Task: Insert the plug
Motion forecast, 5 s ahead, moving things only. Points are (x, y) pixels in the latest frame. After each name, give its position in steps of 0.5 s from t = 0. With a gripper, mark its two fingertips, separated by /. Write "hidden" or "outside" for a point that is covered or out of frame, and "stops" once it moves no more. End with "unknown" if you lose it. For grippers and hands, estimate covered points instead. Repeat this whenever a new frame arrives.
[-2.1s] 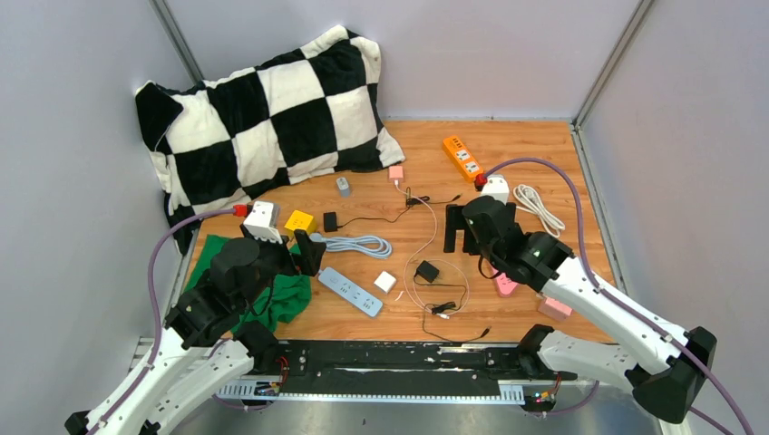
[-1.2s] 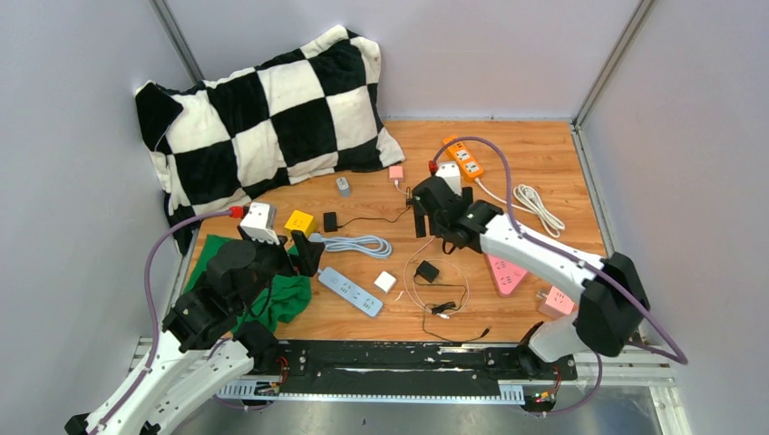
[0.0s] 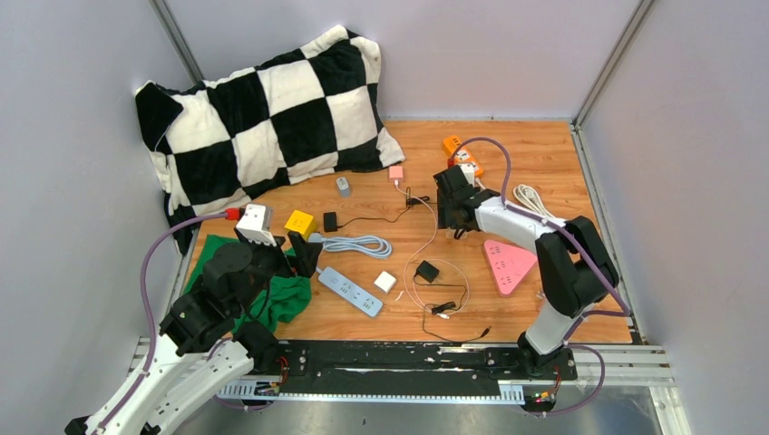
beige cube adapter: hidden (434, 230) (404, 244) (388, 249) (384, 247) (385, 247) (386, 242) (397, 243) (406, 249) (405, 249) hidden
robot's left gripper: (285, 237)/(320, 242) (297, 239)/(329, 247) (335, 236)/(359, 256) (360, 237)/(380, 261) (375, 240)/(393, 269) (378, 244)/(390, 263) (379, 243)/(393, 257) (383, 244)/(397, 245) (395, 257)/(408, 254) (378, 239)/(405, 242) (347, 235)/(380, 248)
robot's right gripper: (448, 222)/(469, 221) (427, 223)/(446, 220) (401, 244)/(414, 243) (389, 247)/(400, 250) (384, 244)/(394, 248) (385, 245)/(394, 249) (400, 243)/(417, 236) (412, 248)/(434, 226) (394, 264)/(413, 240) (406, 250)/(424, 234) (464, 231)/(486, 224)

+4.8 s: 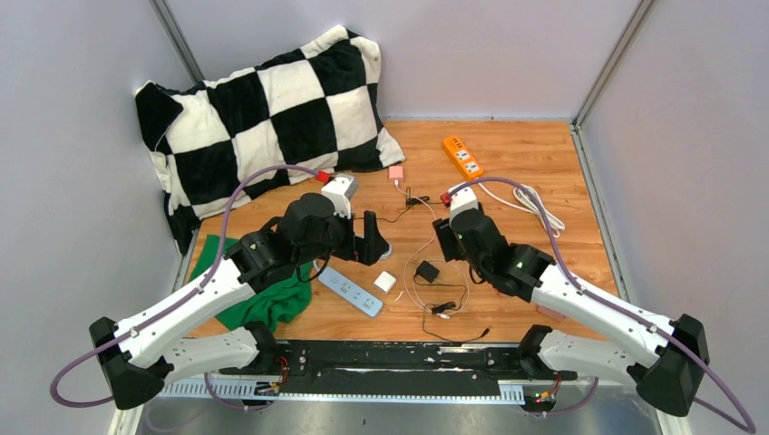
robot's left gripper: (355, 234)/(388, 243) (328, 238)/(362, 255) (319, 240)/(352, 258) stops
robot's right gripper: (444, 236)/(466, 226) (478, 236)/(500, 232) (486, 244)/(508, 240) (487, 244)/(508, 240) (487, 240)/(508, 236) (486, 242)/(507, 238) (490, 241)/(512, 237) (497, 238)/(519, 239) (495, 235)/(517, 237) (482, 235)/(504, 236) (481, 236)/(502, 237)

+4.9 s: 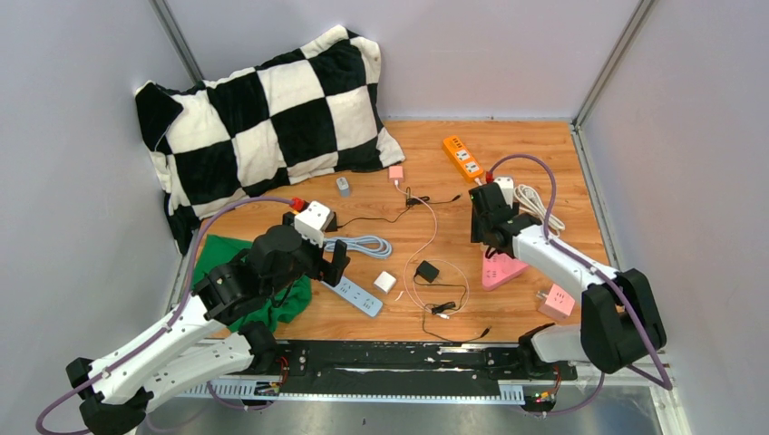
white square charger: (384, 281) (384, 281) (384, 281) (384, 281) (384, 281) (384, 281) hidden hidden hidden (366, 258) (357, 253)
robot's left gripper: (316, 238)/(349, 257) (315, 238)/(349, 257) (314, 237)/(348, 256) (311, 237)/(346, 253) (307, 237)/(341, 237) (317, 245)/(349, 244) (312, 249)/(343, 249) (314, 250)/(344, 252) (327, 234)/(353, 255) (346, 235)/(361, 275) (351, 231)/(363, 270)
robot's right gripper: (481, 236)/(503, 236) (481, 239)/(502, 240) (480, 236)/(502, 237) (468, 224)/(504, 222) (435, 241)/(469, 230) (395, 275)/(412, 262) (375, 285)/(388, 273) (379, 284)/(389, 274) (377, 261)/(388, 254) (364, 255)/(369, 251) (358, 248)/(359, 247)

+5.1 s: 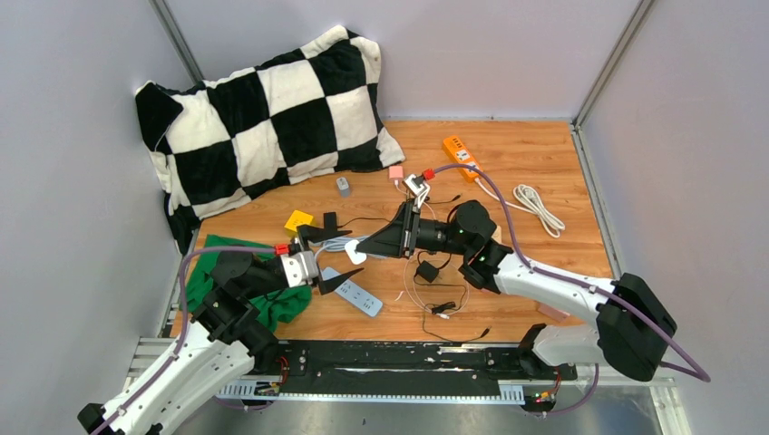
robot's left gripper: (353, 231)/(364, 266) (355, 237)/(361, 256) (351, 232)/(359, 249) (351, 237)/(358, 254) (349, 239)/(356, 255) (349, 240)/(356, 257) (348, 242)/(355, 259) (350, 239)/(356, 256) (350, 240)/(356, 256) (347, 229)/(363, 267) (339, 227)/(357, 267)
robot's right gripper: (356, 246)/(357, 246) (355, 243)/(355, 244) (363, 234)/(374, 230) (344, 240)/(357, 234) (359, 238)/(359, 237) (351, 242)/(371, 232) (349, 242)/(370, 232) (335, 252)/(354, 241) (341, 244)/(351, 238) (363, 241)/(372, 237) (452, 242)/(462, 241)

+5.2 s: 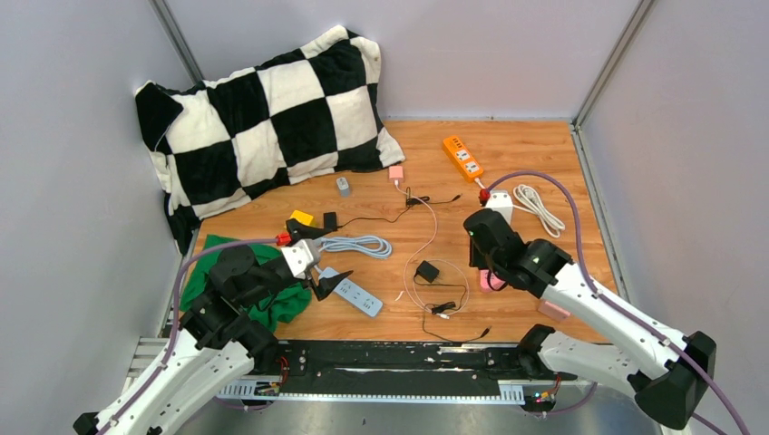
robot's left gripper: (333, 231)/(353, 269) (329, 232)/(350, 270) (328, 232)/(349, 269) (328, 232)/(349, 269) (328, 232)/(349, 269) (328, 232)/(349, 269) (328, 232)/(349, 269) (323, 229)/(347, 263) (311, 224)/(344, 237) (288, 211)/(320, 210) (288, 220)/(316, 221)
robot's right gripper: (474, 249)/(485, 249) (487, 263)/(497, 263) (491, 265)/(501, 265) (490, 264)/(500, 264) (491, 263)/(501, 263) (491, 264)/(501, 265) (489, 268)/(499, 270) (477, 247)/(512, 251) (437, 237)/(465, 231) (409, 241)/(435, 230) (408, 242)/(433, 228)

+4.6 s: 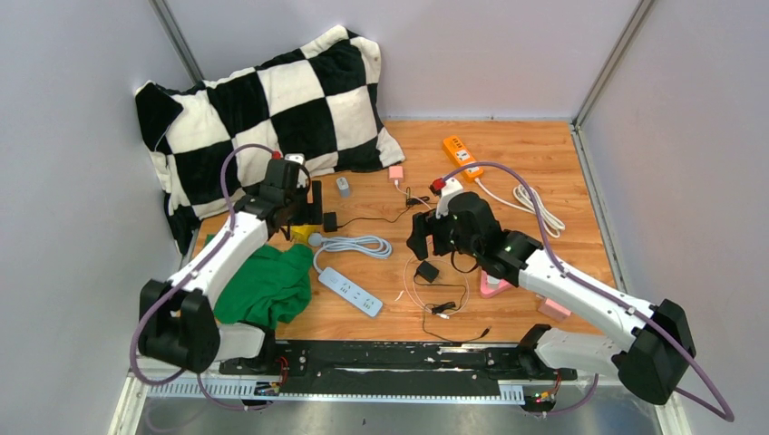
yellow cube adapter: (300, 224) (300, 224) (300, 224) (305, 220) (334, 209) (343, 220) (347, 226) (355, 231) (351, 249) (346, 268) (344, 276)
robot's left gripper: (287, 215)/(318, 214) (288, 221)/(314, 222) (287, 222)/(312, 224) (294, 220)/(314, 222) (316, 197)/(336, 204) (336, 210)/(351, 228) (340, 217)/(354, 236) (329, 214)/(354, 241) (280, 214)/(310, 210) (272, 230)/(302, 219) (273, 234)/(303, 223)
robot's right gripper: (408, 242)/(433, 230) (409, 242)/(434, 228) (408, 243)/(432, 228) (404, 244)/(428, 232) (381, 222)/(408, 215) (351, 217)/(374, 217) (339, 227)/(359, 228) (344, 232)/(360, 230) (353, 248)/(370, 238) (345, 274)/(361, 261) (342, 282)/(358, 268)

